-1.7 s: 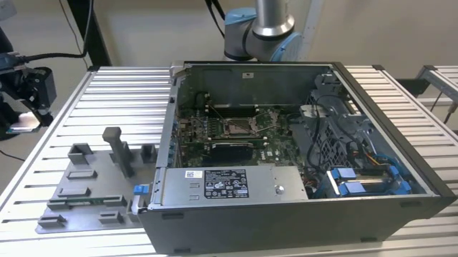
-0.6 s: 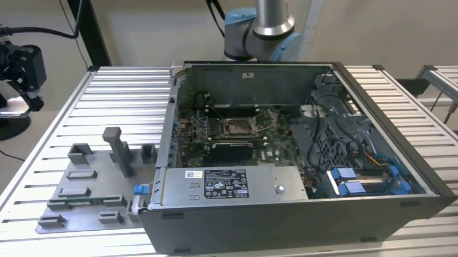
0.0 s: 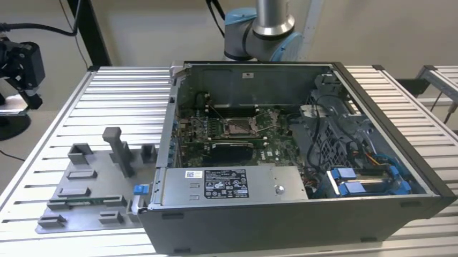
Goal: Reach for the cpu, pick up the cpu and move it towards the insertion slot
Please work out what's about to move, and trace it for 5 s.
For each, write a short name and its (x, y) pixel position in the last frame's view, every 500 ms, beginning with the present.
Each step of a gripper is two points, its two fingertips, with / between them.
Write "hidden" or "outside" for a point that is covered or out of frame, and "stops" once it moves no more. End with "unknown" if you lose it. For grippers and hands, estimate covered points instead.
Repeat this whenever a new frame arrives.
square silver CPU chip: (12, 105) (12, 105) (11, 105) (11, 105) (18, 105) (27, 105) (38, 104) (49, 104) (59, 104) (69, 104) (80, 103)
gripper: (26, 105)/(26, 105) (25, 105)/(25, 105) (25, 105)/(25, 105) (25, 105)/(25, 105) (31, 105)/(31, 105) (40, 105)/(40, 105) (51, 105)/(51, 105) (61, 104)/(61, 104) (71, 104)/(71, 104) (81, 104)/(81, 104) (91, 104)/(91, 104)

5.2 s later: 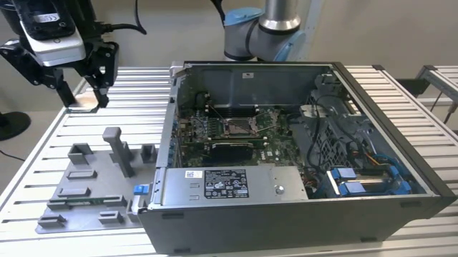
square silver CPU chip: (84, 103) (93, 103) (101, 103) (113, 102) (122, 102) (129, 102) (139, 101) (148, 101) (157, 101) (165, 101) (172, 101)
gripper: (94, 104)/(94, 104) (104, 103)/(104, 103) (112, 103)/(112, 103) (122, 103)/(122, 103) (131, 103)/(131, 103) (139, 102)/(139, 102) (148, 102)/(148, 102) (156, 102)/(156, 102) (165, 102)/(165, 102) (173, 102)/(173, 102) (181, 101)/(181, 101)

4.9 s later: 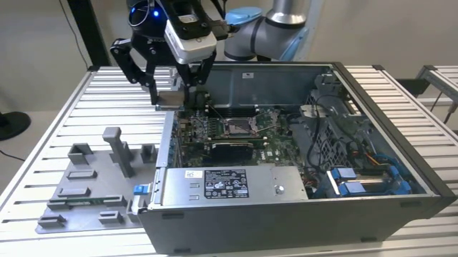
square silver CPU chip: (170, 101) (177, 100) (185, 100) (195, 100) (206, 100) (216, 100) (227, 99) (237, 99) (247, 98) (256, 98) (263, 98)
gripper: (179, 101)/(179, 101) (186, 101)/(186, 101) (187, 101)/(187, 101) (195, 101)/(195, 101) (211, 101)/(211, 101) (220, 101)/(220, 101) (230, 100)/(230, 100) (241, 100)/(241, 100) (250, 100)/(250, 100) (259, 100)/(259, 100) (267, 99)/(267, 99)

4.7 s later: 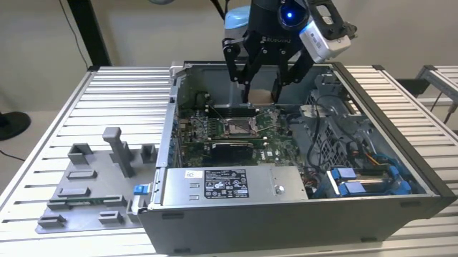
square silver CPU chip: (260, 98) (265, 98) (270, 98) (270, 98) (270, 97) (270, 94) (269, 92) (268, 89) (267, 86) (265, 82) (263, 78)
gripper: (263, 100)/(263, 100) (270, 99)/(270, 99) (273, 99)/(273, 99) (274, 99)/(274, 99) (274, 99)/(274, 99) (273, 98)/(273, 98) (272, 95)/(272, 95) (271, 92)/(271, 92) (269, 89)/(269, 89) (268, 85)/(268, 85) (266, 80)/(266, 80)

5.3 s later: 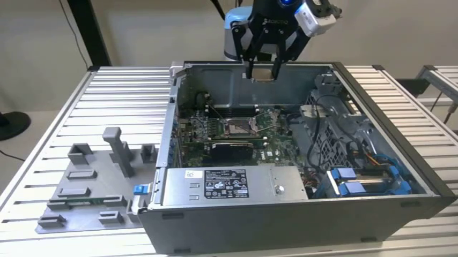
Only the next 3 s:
square silver CPU chip: (262, 75) (258, 70) (254, 65) (249, 61) (248, 61) stops
gripper: (264, 77)/(264, 77) (261, 72)/(261, 72) (256, 67)/(256, 67) (252, 63)/(252, 63) (248, 61)/(248, 61) stops

